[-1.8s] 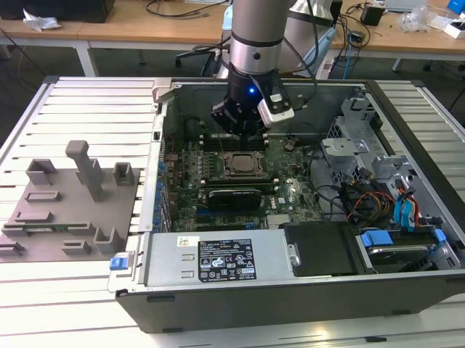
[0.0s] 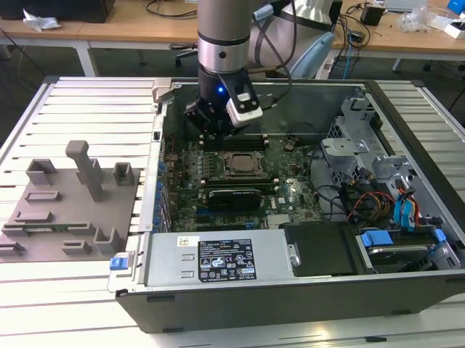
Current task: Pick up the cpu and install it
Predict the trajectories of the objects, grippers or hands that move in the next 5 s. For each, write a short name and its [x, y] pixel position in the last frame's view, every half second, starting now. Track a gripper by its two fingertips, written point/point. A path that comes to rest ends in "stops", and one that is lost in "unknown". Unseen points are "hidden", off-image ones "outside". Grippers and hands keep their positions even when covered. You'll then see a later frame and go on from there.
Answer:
thin metal CPU socket locking lever: [221, 144] [221, 144] [221, 144] [221, 144] [221, 144] [222, 144] [223, 143] [225, 143] [229, 144] [238, 146] [238, 146]
gripper: [218, 148]/[218, 148] [212, 148]/[211, 148] [209, 144]/[209, 144] [209, 136]/[209, 136] [209, 134]/[209, 134] [213, 135]/[212, 135] [218, 135]/[218, 135] [220, 136]/[220, 136] [225, 136]/[224, 136] [234, 137]/[233, 137] [235, 139]/[235, 139]

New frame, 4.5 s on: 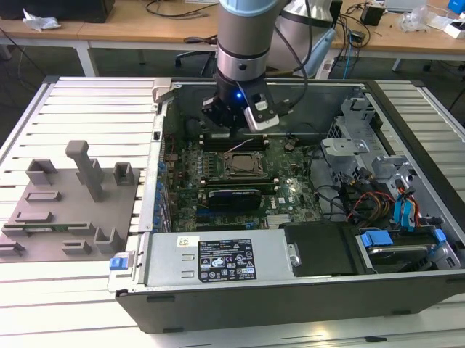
gripper: [234, 137]/[233, 137] [235, 139]/[235, 139] [236, 141]/[236, 141] [240, 143]/[240, 143] [242, 143]/[242, 143] [242, 142]/[242, 142] [242, 142]/[241, 142] [243, 143]/[243, 143] [243, 143]/[243, 143] [245, 144]/[245, 144] [248, 146]/[247, 146]

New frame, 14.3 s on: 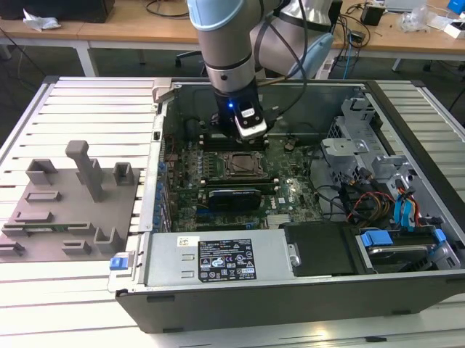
gripper: [248, 150]/[248, 150] [247, 154]/[247, 154] [246, 157]/[246, 157] [240, 158]/[240, 158] [231, 159]/[231, 159] [234, 159]/[233, 159] [239, 159]/[239, 159] [241, 159]/[241, 159] stops

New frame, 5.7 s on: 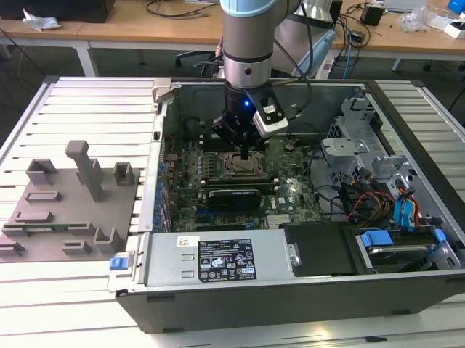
gripper: [245, 158]/[244, 158] [245, 158]/[244, 158] [245, 158]/[244, 158] [245, 155]/[245, 155] [245, 154]/[245, 154] [246, 157]/[245, 157] [247, 164]/[246, 164] [247, 169]/[247, 169] [245, 170]/[244, 170] [243, 170]/[242, 170] [241, 170]/[241, 170]

